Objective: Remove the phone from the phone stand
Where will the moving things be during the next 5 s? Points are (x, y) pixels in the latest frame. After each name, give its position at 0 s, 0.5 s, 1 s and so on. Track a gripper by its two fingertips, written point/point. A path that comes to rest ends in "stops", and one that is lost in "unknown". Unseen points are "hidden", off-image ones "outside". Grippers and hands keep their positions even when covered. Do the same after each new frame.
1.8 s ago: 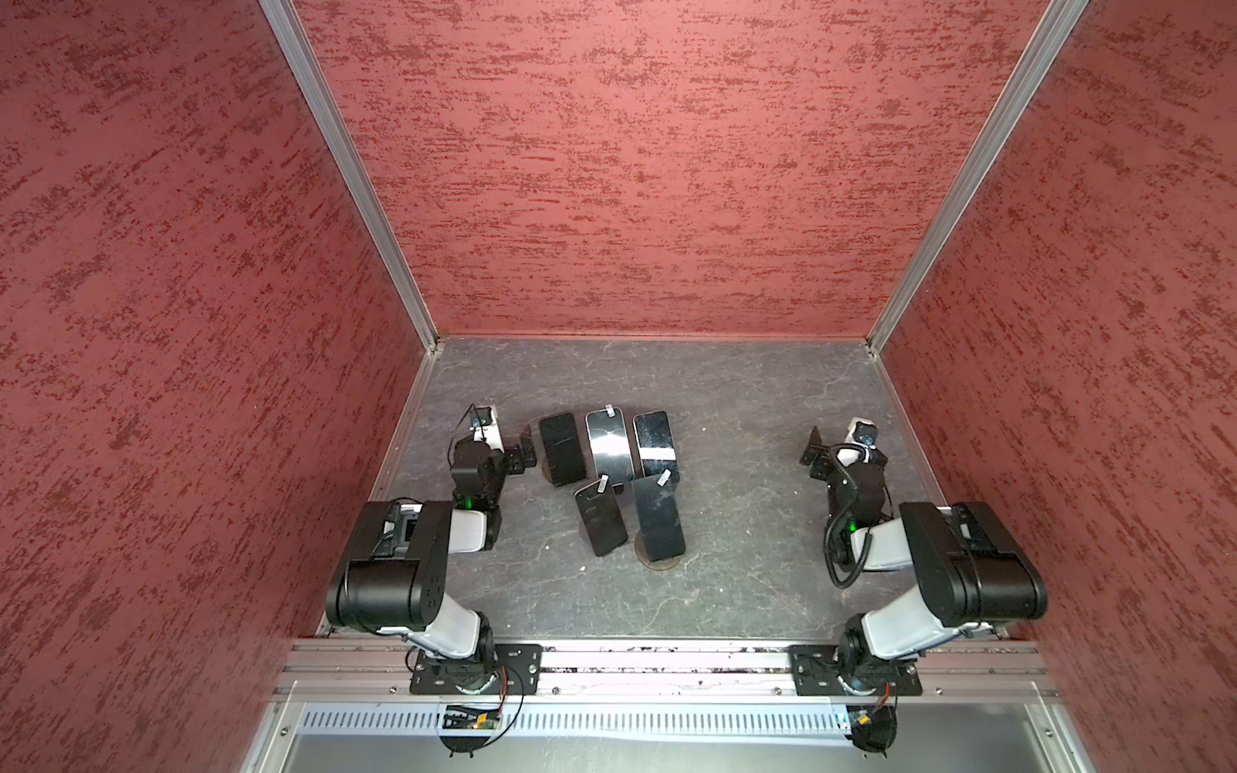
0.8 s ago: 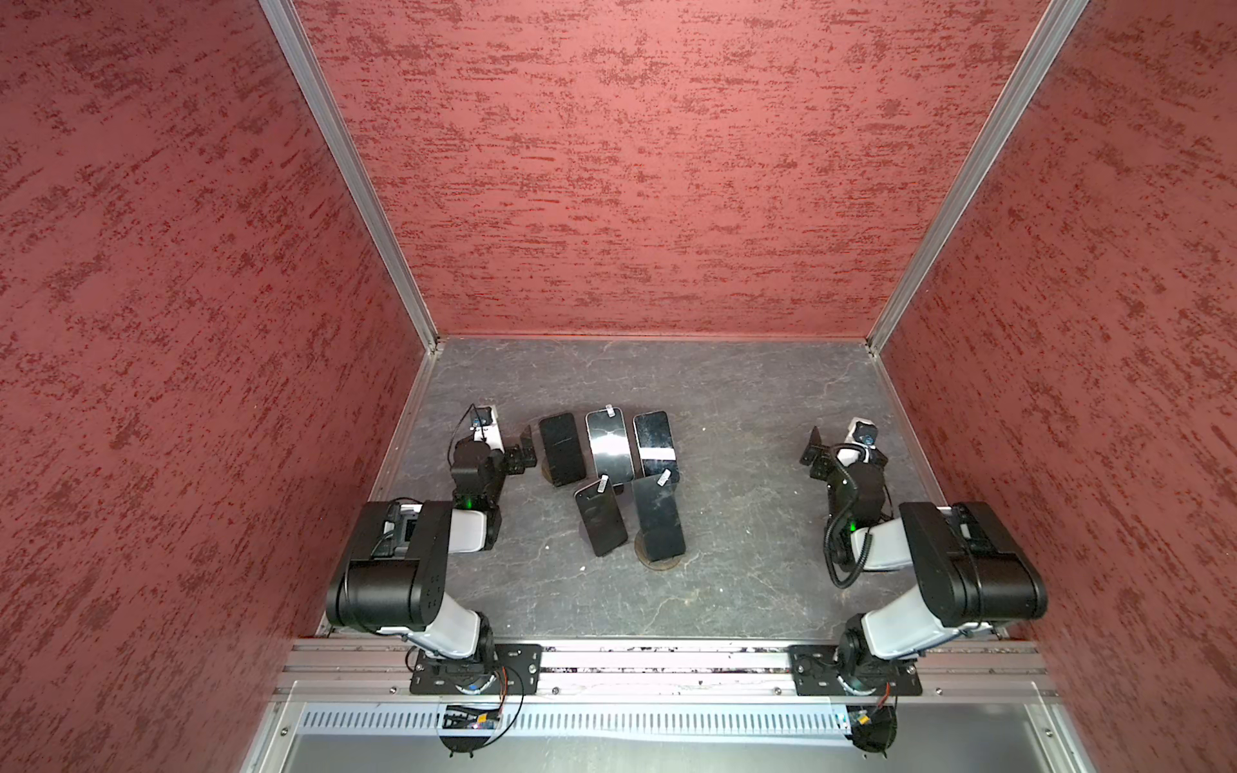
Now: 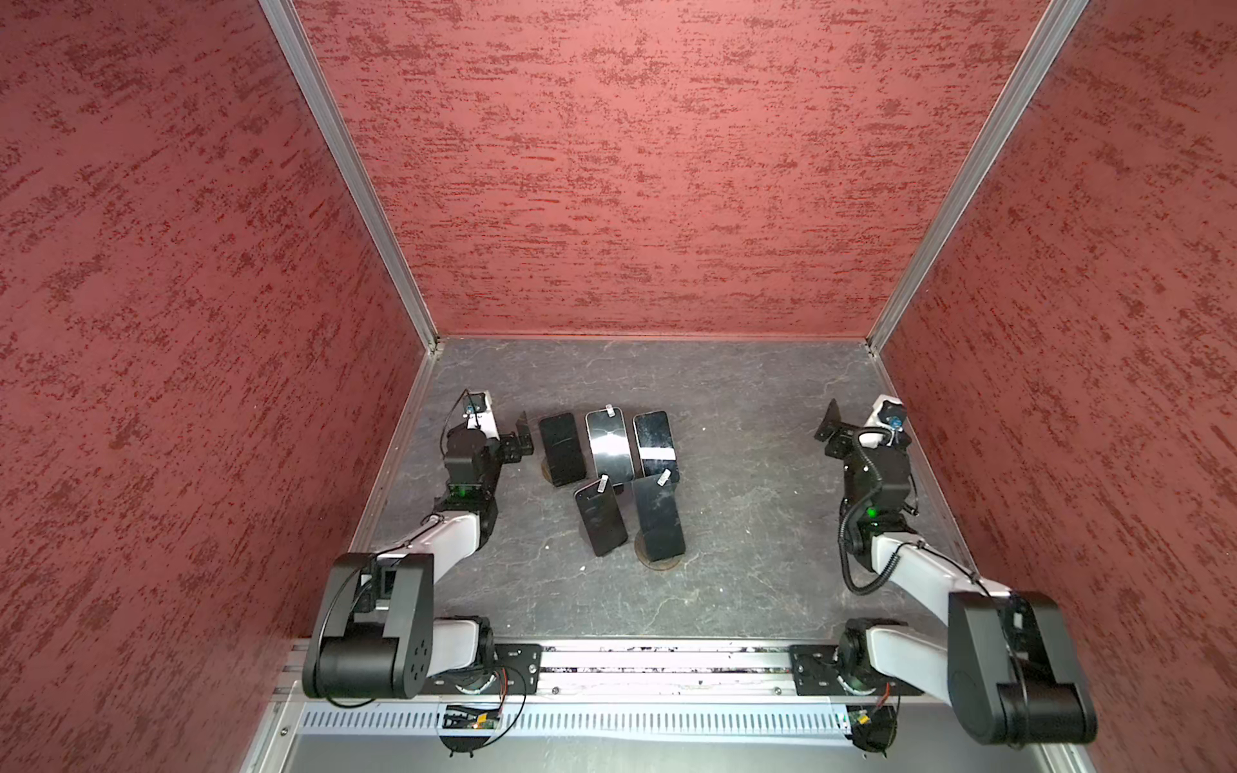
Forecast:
dark phone with white tag: (659, 518) (659, 518) (659, 518) (659, 518) (659, 518) (659, 518) (659, 518) (659, 515) (681, 485) (708, 470) (725, 475)
left gripper: (524, 414)/(532, 448) (531, 425)/(538, 457) (544, 453)/(550, 486) (553, 472)/(558, 504) (557, 479)/(563, 511) stops
right gripper: (816, 437)/(833, 400) (788, 448)/(798, 412) (749, 486)/(745, 451) (696, 522)/(691, 487) (647, 540)/(662, 513) (632, 533)/(678, 521) (634, 528)/(682, 519) (636, 523)/(682, 515) (659, 495)/(704, 489) (688, 478)/(731, 473) (705, 477)/(746, 473)

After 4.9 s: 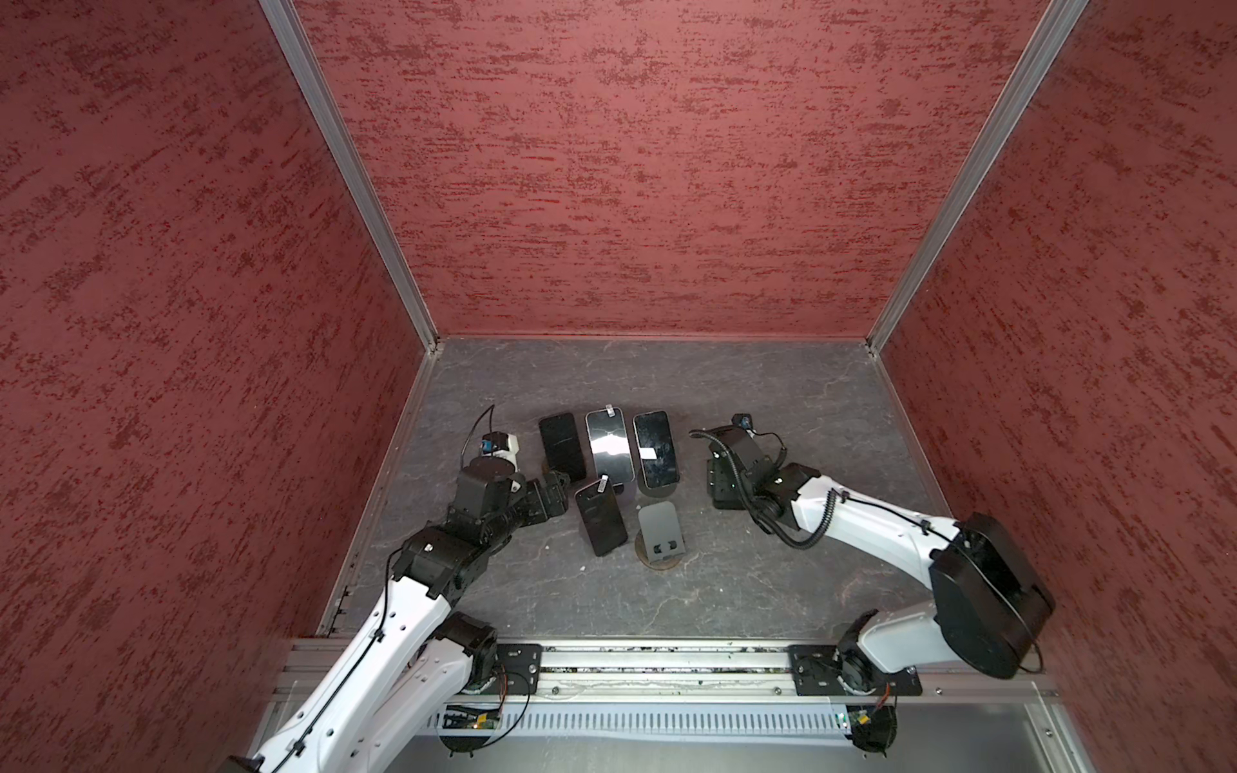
dark phone with white tag: (725, 473) (720, 465) (714, 450) (709, 438) stops
right gripper: (705, 477)/(746, 473) (701, 466)/(741, 463) (695, 451)/(734, 448) (690, 438)/(729, 436) (690, 436)/(729, 434) (690, 435)/(729, 433) (687, 435)/(730, 433) (685, 436)/(734, 434) (687, 447)/(735, 444) (680, 469)/(728, 464) (655, 510)/(702, 502)

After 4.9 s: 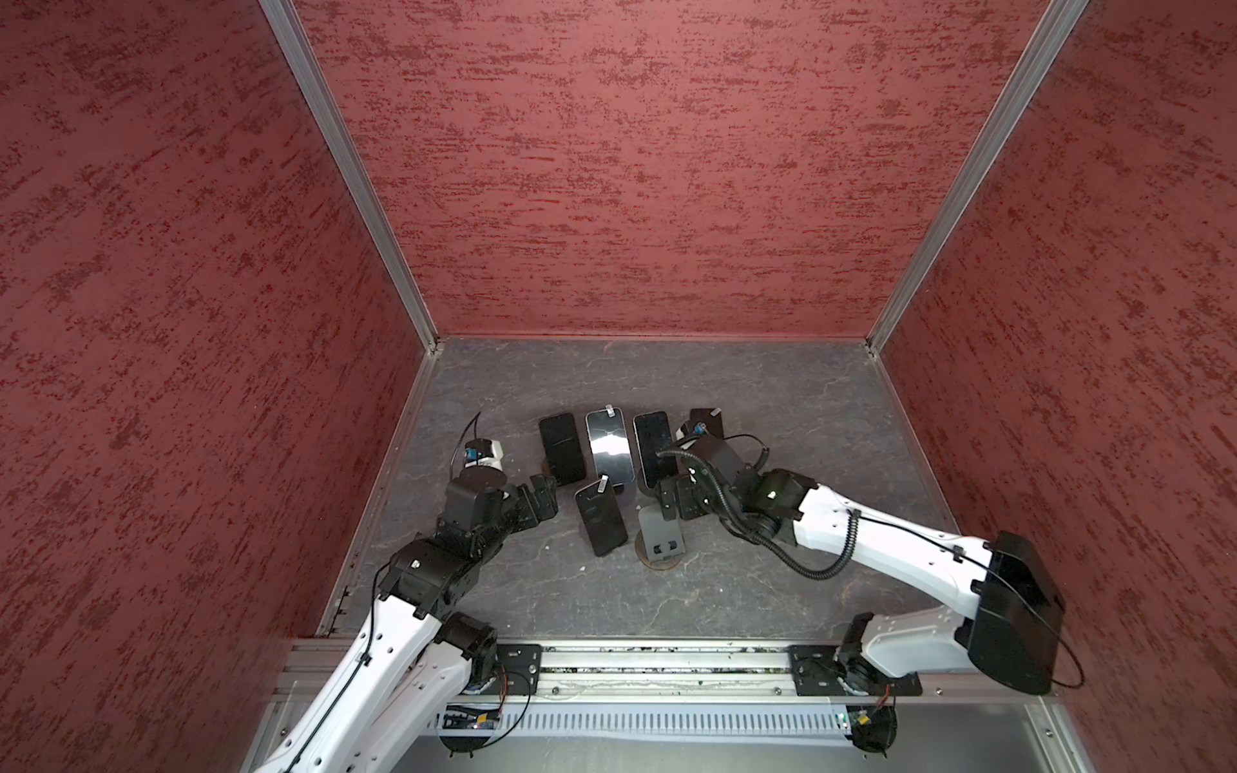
grey phone stand with brown round base: (661, 535) (661, 535) (661, 535) (662, 531) (663, 527) (688, 510) (723, 483) (758, 456) (764, 418) (765, 402) (772, 397)
left gripper: (551, 475)/(557, 510) (553, 477)/(559, 510) (553, 477)/(559, 512) (554, 474)/(561, 509) (554, 470)/(564, 505) (559, 464)/(568, 501) (562, 460)/(572, 495) stops
right gripper: (661, 504)/(707, 497) (632, 531)/(682, 524) (638, 535)/(679, 527) (641, 531)/(680, 524) (643, 527)/(682, 521) (669, 508)/(707, 504) (703, 479)/(742, 477) (740, 450)/(775, 450) (748, 410)/(781, 410) (751, 393)/(783, 393) (757, 385)/(790, 385)

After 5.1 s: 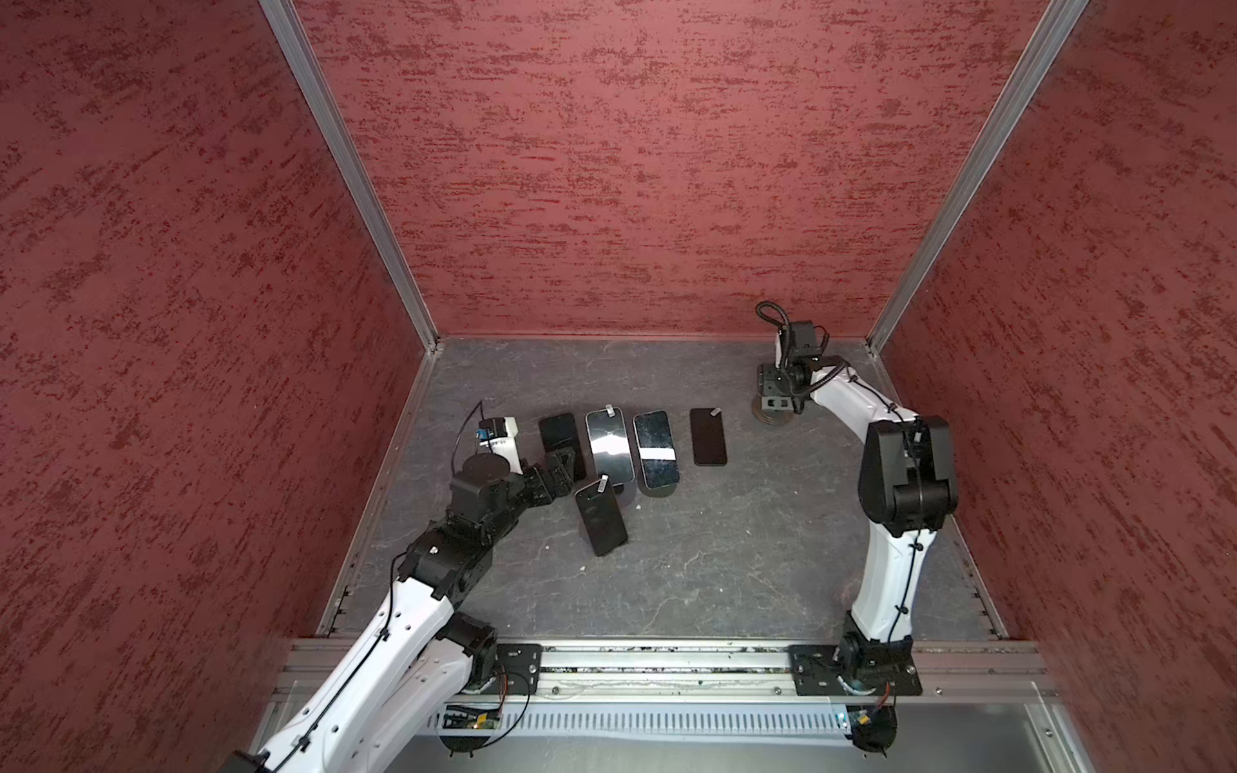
right gripper: (758, 385)/(791, 385) (760, 386)/(792, 386) (752, 386)/(798, 386) (759, 389)/(799, 388) (724, 420)/(765, 417) (691, 447)/(731, 443) (666, 455)/(709, 449) (647, 459)/(693, 452) (636, 455)/(684, 449) stops

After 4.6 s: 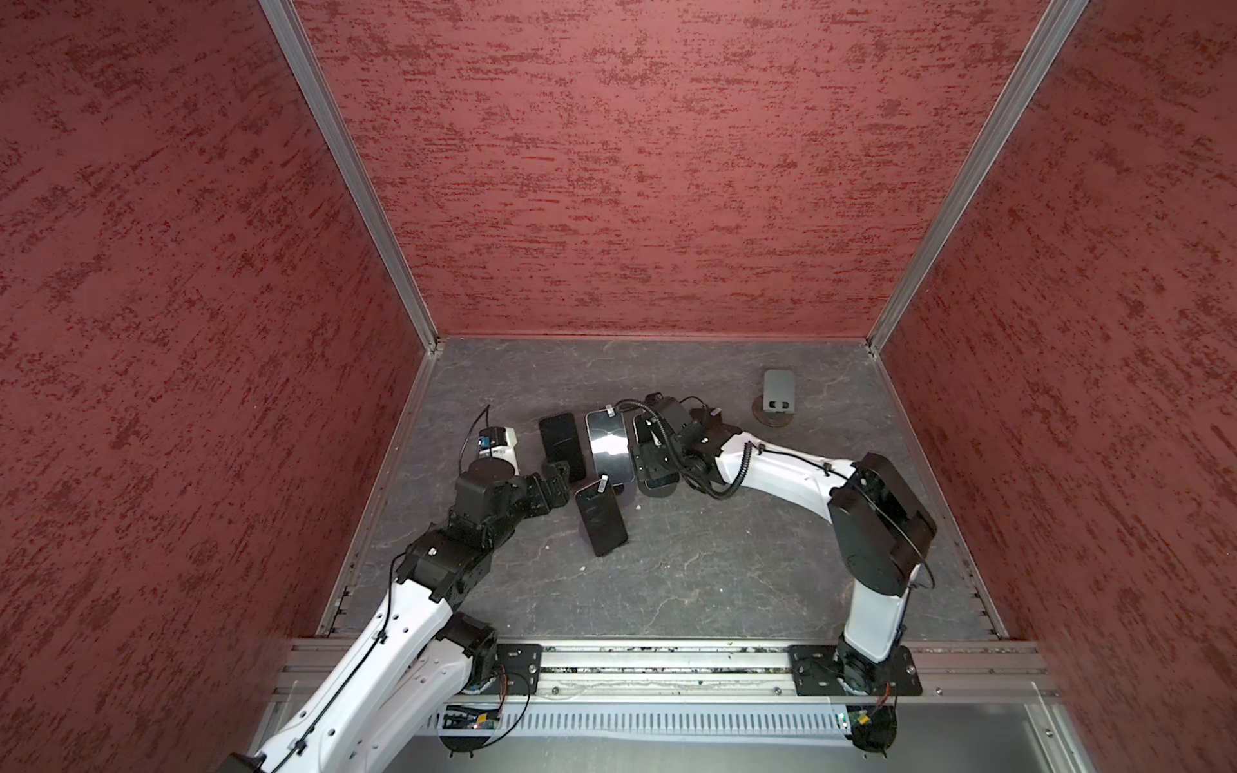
glossy black phone: (655, 448) (656, 445) (659, 441) (685, 438) (729, 444) (751, 463) stops
right gripper: (636, 454)/(678, 448) (637, 451)/(679, 445) (639, 447)/(682, 441) (663, 445)/(706, 440) (707, 452)/(750, 448) (732, 467)/(771, 463) (735, 472)/(773, 469) (733, 468)/(773, 465) stops

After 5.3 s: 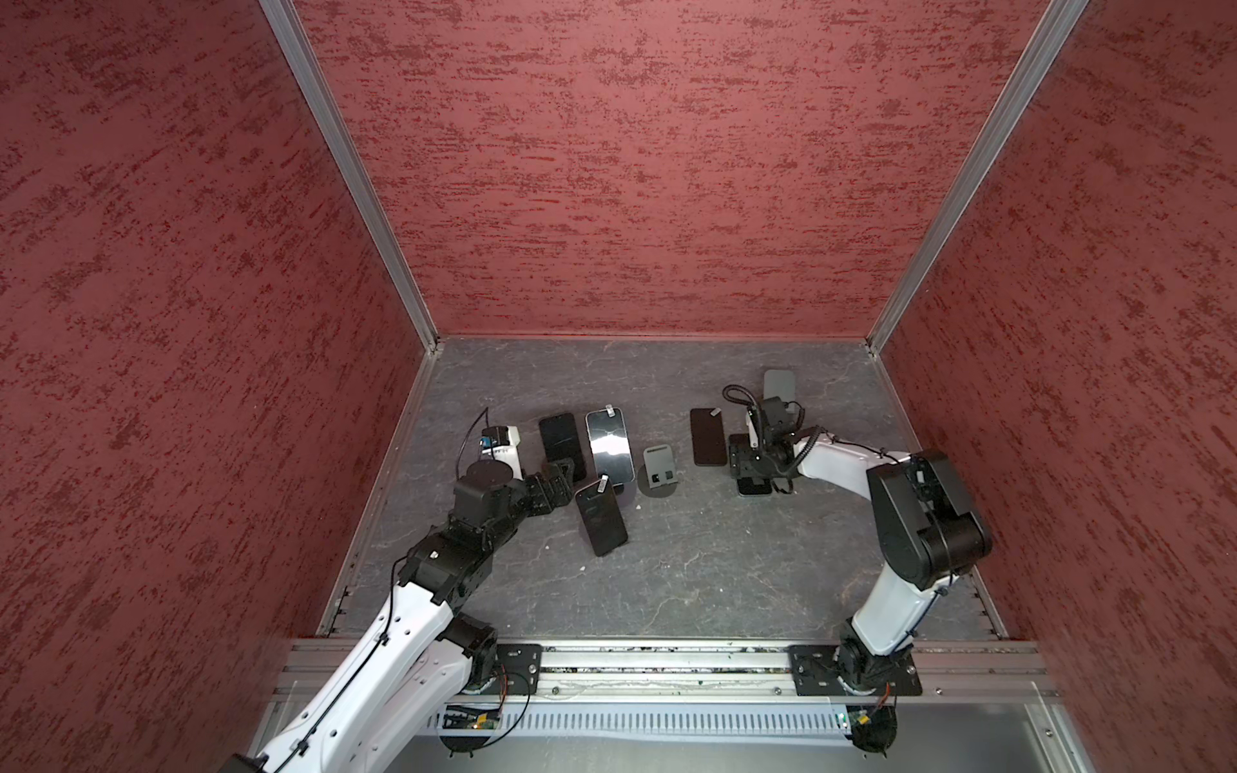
grey phone stand with dark round base: (659, 470) (659, 470) (659, 470) (659, 470) (659, 470) (659, 470) (659, 470) (654, 457) (646, 434) (651, 417) (651, 417)
right gripper: (727, 464)/(775, 460) (729, 462)/(775, 458) (719, 452)/(763, 450) (683, 451)/(725, 447) (663, 459)/(703, 454) (642, 466)/(681, 460) (642, 465)/(675, 460) (637, 451)/(669, 447) (629, 429)/(662, 423) (635, 409)/(666, 405) (636, 410)/(668, 406)

